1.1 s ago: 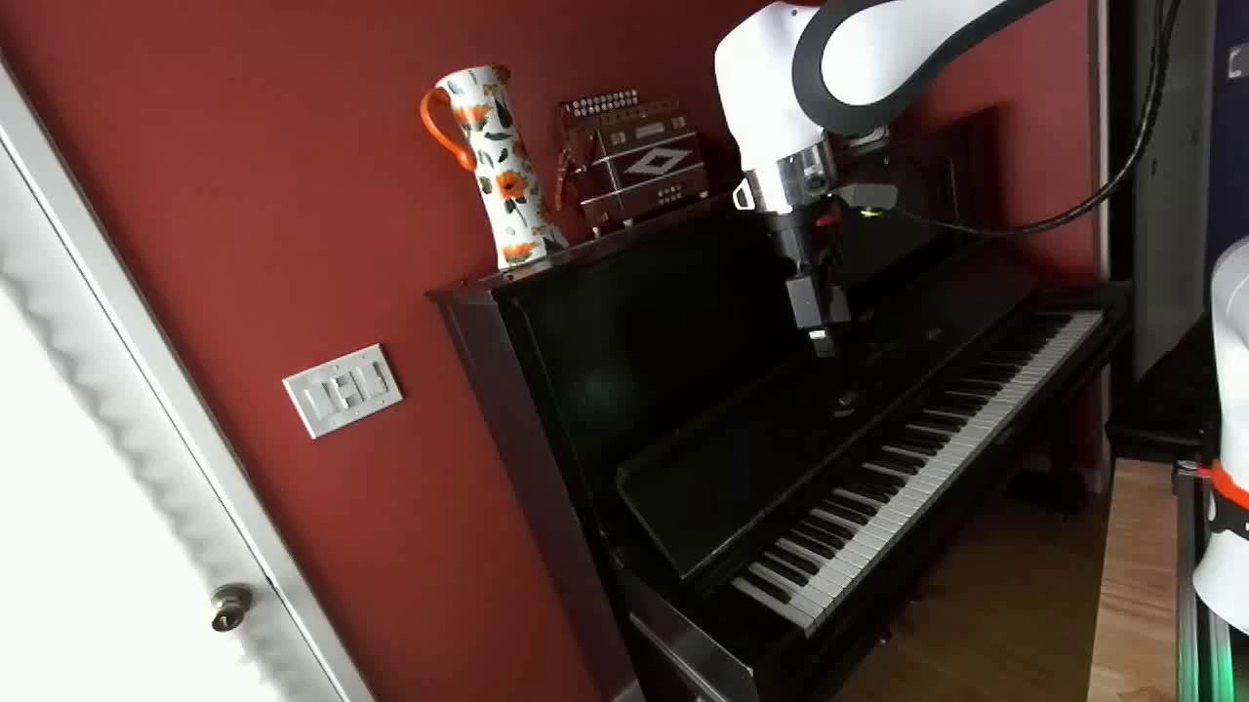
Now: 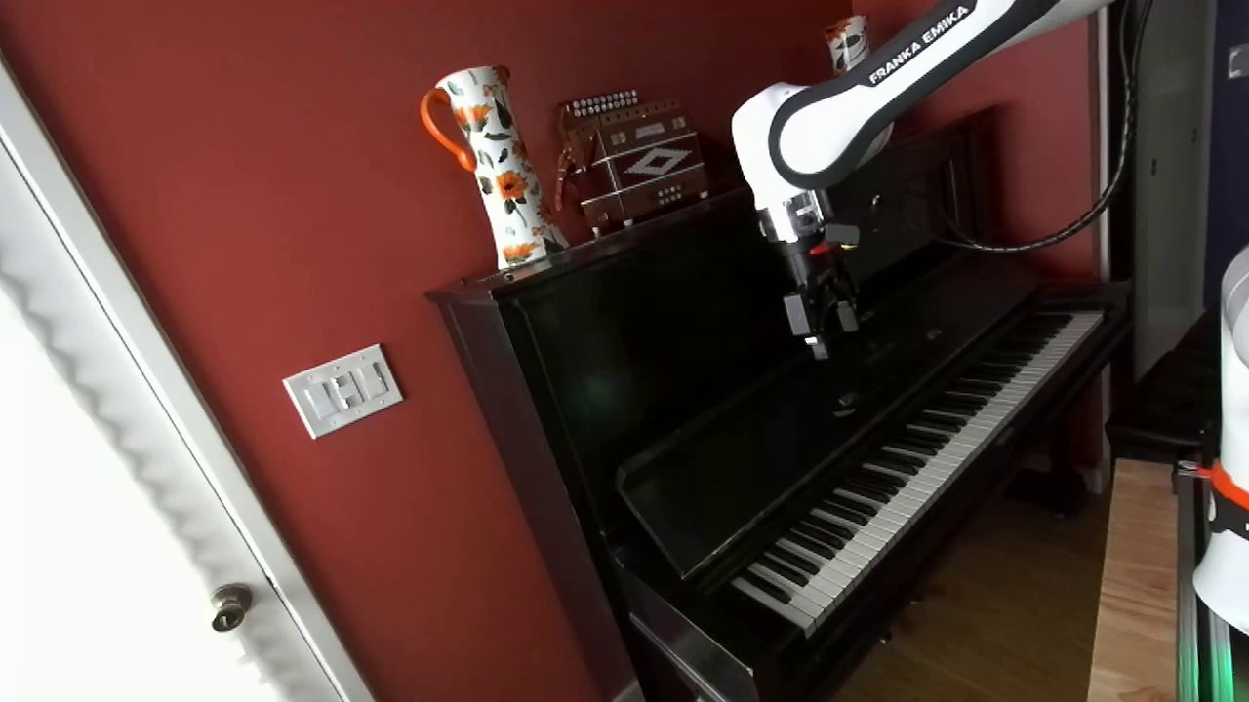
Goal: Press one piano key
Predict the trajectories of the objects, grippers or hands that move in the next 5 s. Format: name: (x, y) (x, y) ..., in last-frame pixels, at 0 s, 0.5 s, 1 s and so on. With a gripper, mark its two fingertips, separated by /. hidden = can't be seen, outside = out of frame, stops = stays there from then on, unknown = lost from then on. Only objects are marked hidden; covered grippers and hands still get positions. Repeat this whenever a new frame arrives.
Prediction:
gripper: (853, 329)/(827, 356) (870, 372)/(842, 398) (876, 385)/(847, 411) (883, 391)/(856, 417) (908, 430)/(894, 450) (918, 462)/(916, 466) (919, 468)/(918, 468) (925, 478)/(925, 478) (917, 487)/(917, 487) stops

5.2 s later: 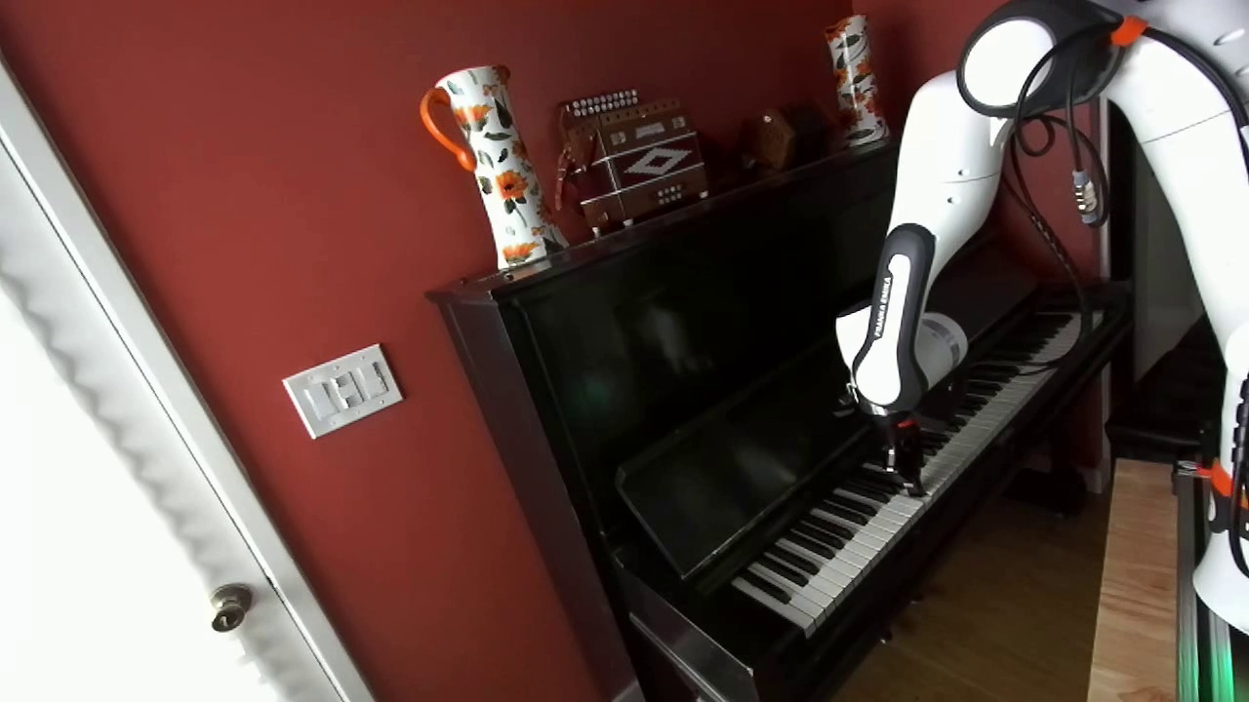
gripper: (919, 494)/(918, 494) (919, 497)/(919, 497) (919, 496)/(919, 497) (918, 495)/(918, 495) (911, 486)/(911, 487) (906, 475)/(905, 478) (904, 452)/(893, 471) (897, 427)/(881, 453) (886, 389)/(870, 416) (884, 362)/(865, 389) (885, 358)/(866, 385)

